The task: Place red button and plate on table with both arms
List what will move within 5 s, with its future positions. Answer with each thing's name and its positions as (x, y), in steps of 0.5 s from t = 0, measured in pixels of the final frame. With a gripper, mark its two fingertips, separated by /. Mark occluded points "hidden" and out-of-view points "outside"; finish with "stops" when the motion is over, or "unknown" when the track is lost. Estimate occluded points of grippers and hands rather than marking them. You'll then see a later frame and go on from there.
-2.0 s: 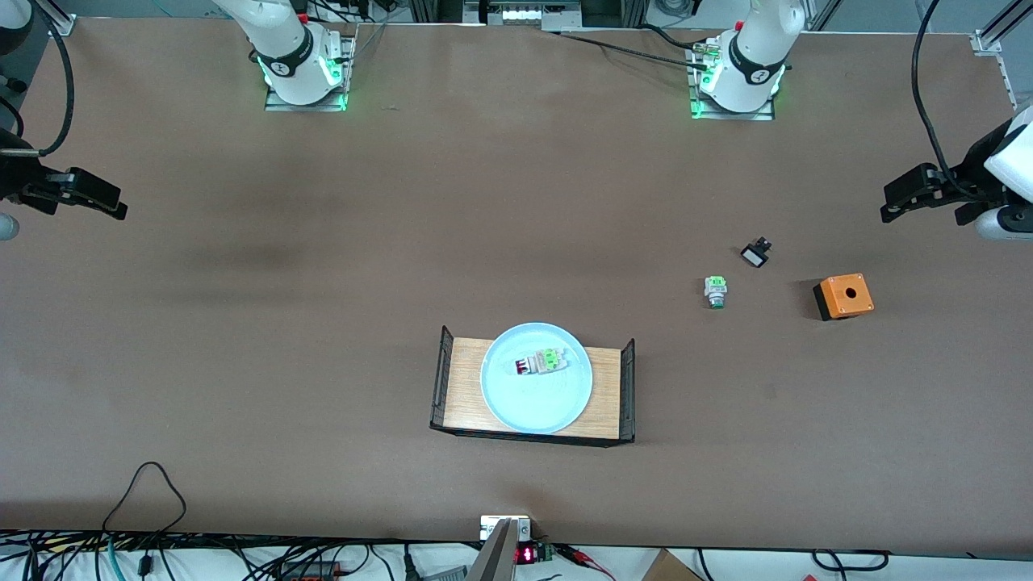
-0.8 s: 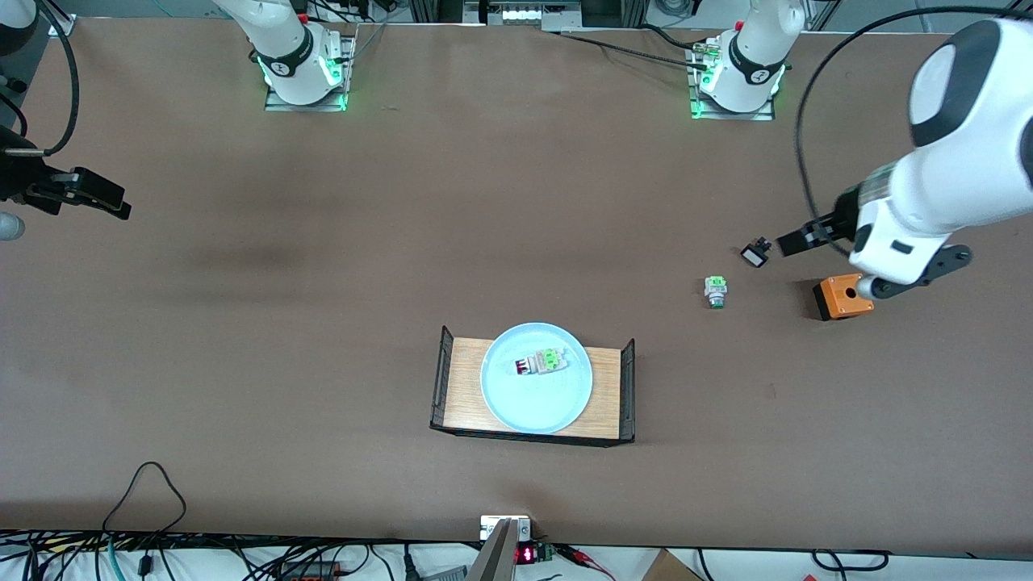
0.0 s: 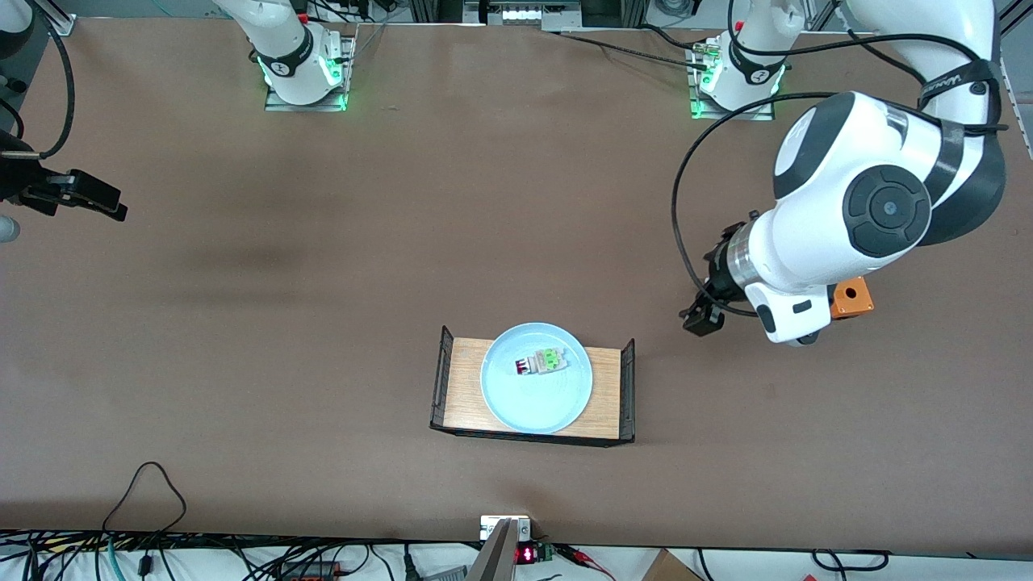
robot's left gripper: (684, 315)/(707, 263) (653, 334)/(663, 278) (633, 342)/(636, 285) (598, 365)/(596, 312) (591, 378)/(581, 324) (561, 384)/(552, 336) (563, 392)/(552, 345) (559, 396)/(549, 350) (552, 391)/(544, 350) (550, 385)/(546, 364) (559, 389)/(555, 368)

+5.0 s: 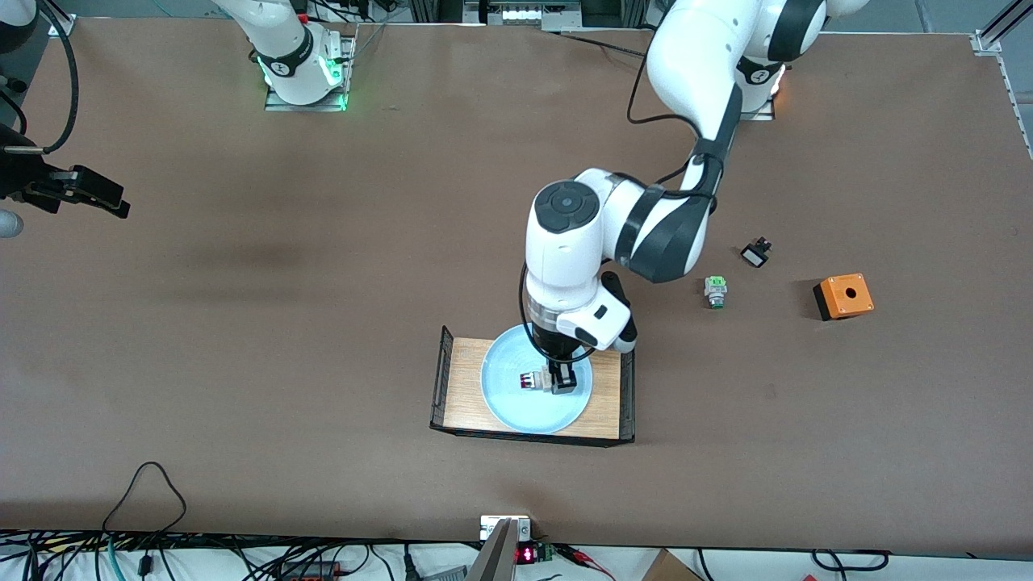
red button switch: (546, 379) (575, 367) (658, 375) (718, 363) (779, 350) (798, 346) (791, 350) stops
robot's left gripper: (558, 390)/(553, 368) (587, 380)/(585, 356) (665, 391)/(672, 366) (743, 385)/(756, 366) (778, 364)/(797, 353) (792, 355)/(812, 350) (783, 359)/(802, 356) (773, 359)/(791, 358) (770, 363)/(806, 361) (799, 367)/(841, 363) (853, 331)/(906, 331)
robot's right gripper: (60, 207)/(124, 212) (62, 209)/(127, 214) (63, 208)/(128, 212) (162, 203)/(223, 213) (283, 196)/(338, 207) (344, 213)/(392, 235) (428, 237)/(468, 267) (479, 268)/(512, 299) (486, 291)/(517, 322) (487, 311)/(516, 342) (493, 322)/(514, 345)

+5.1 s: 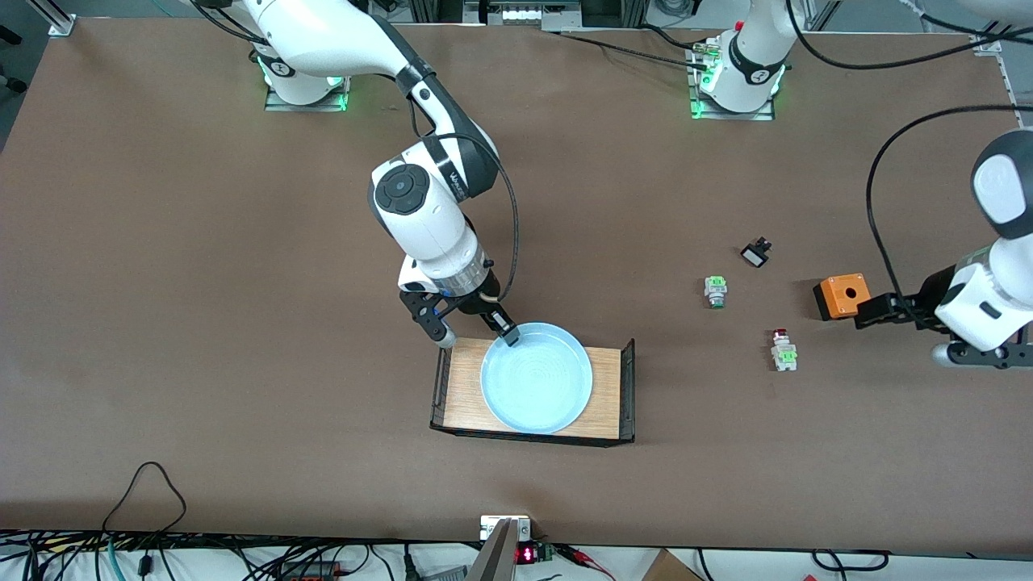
light blue plate: (536, 378) (536, 378) (542, 376) (545, 377) (552, 372) (533, 362) (503, 358) (452, 336) (374, 297) (315, 269) (287, 265)
robot's left gripper: (858, 324)/(914, 325) (897, 269)/(963, 274) (909, 207)/(980, 214) (892, 195)/(961, 201) (890, 200)/(958, 206) (896, 199)/(964, 205) stops
robot's right gripper: (496, 325)/(513, 343) (503, 332)/(510, 340) (507, 335)/(508, 337) (509, 338)/(509, 339) (516, 329)/(517, 329) (496, 313)/(497, 314) (462, 314)/(463, 315) (404, 297)/(406, 298) (320, 271)/(321, 271) (256, 253)/(258, 254) (233, 257)/(234, 257)

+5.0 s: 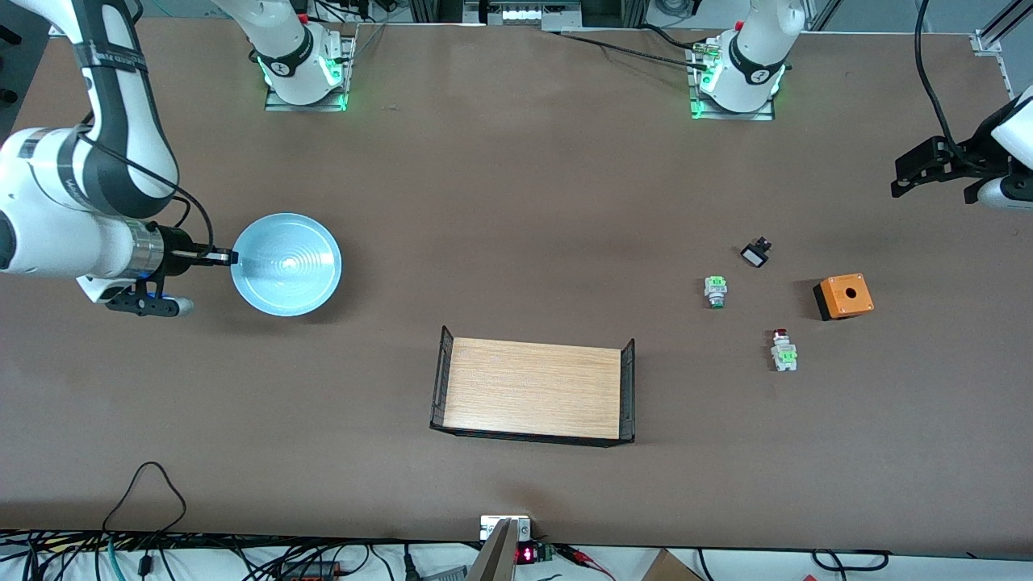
robot's right gripper: (232, 258)/(233, 258) (232, 267)/(234, 267) (229, 263)/(230, 263) (235, 254)/(246, 253) (221, 256)/(262, 256) (187, 252)/(235, 252) (167, 248)/(226, 249) (118, 233)/(177, 240) (77, 220)/(137, 231) (51, 217)/(114, 230) (55, 221)/(116, 232)

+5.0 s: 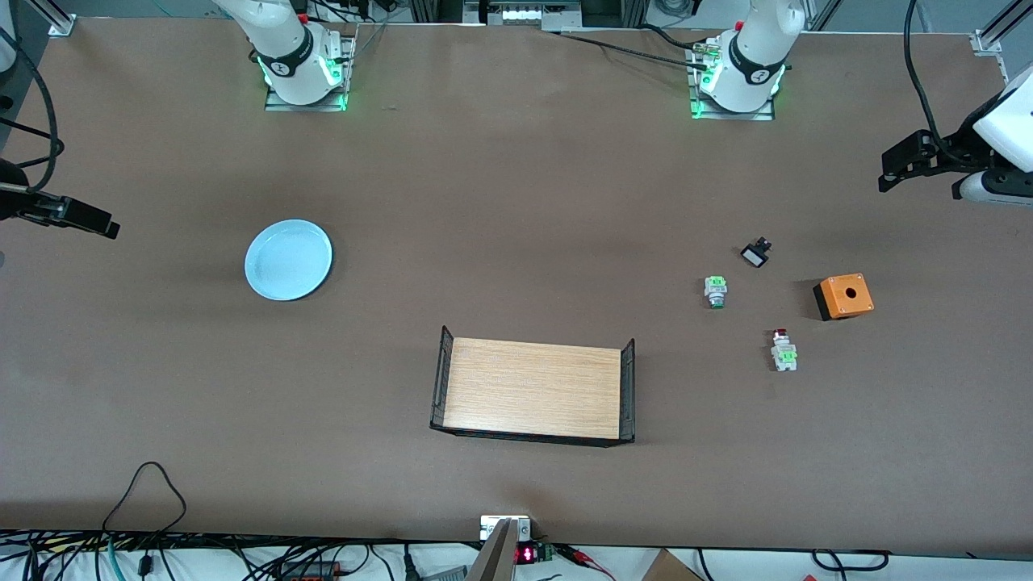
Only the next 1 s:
robot's right gripper: (53, 220)/(114, 232) (52, 205)/(115, 213) (55, 203)/(118, 210)

